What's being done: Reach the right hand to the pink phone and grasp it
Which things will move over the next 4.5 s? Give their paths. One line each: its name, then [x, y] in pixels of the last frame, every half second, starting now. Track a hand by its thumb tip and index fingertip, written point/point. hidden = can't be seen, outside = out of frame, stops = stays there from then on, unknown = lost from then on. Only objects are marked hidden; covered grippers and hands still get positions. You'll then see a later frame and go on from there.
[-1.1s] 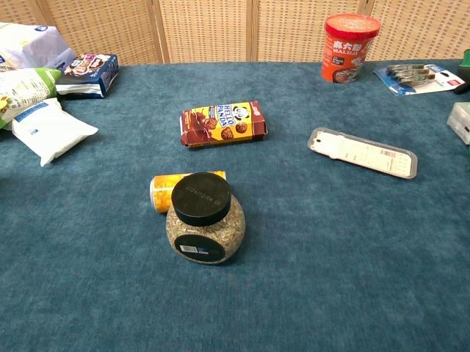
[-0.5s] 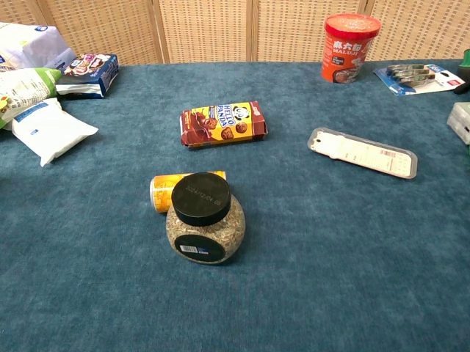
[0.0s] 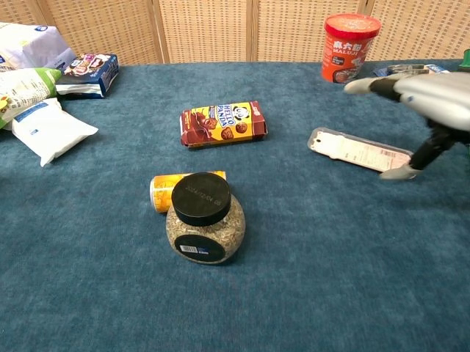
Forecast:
pink phone in clear packaging: [363, 153] [363, 153] [363, 152] [363, 144] [363, 144] [363, 144] [365, 146] [368, 138] [365, 107] [360, 54]
right robot hand: [381, 176]/[345, 89] [354, 177]/[317, 104] [371, 173]/[333, 106] [382, 157]/[343, 94] [373, 167]/[334, 106] [370, 168]/[336, 122] [369, 170]/[345, 131] [367, 162]/[347, 119] [360, 138]/[340, 89] [350, 91]/[334, 31]

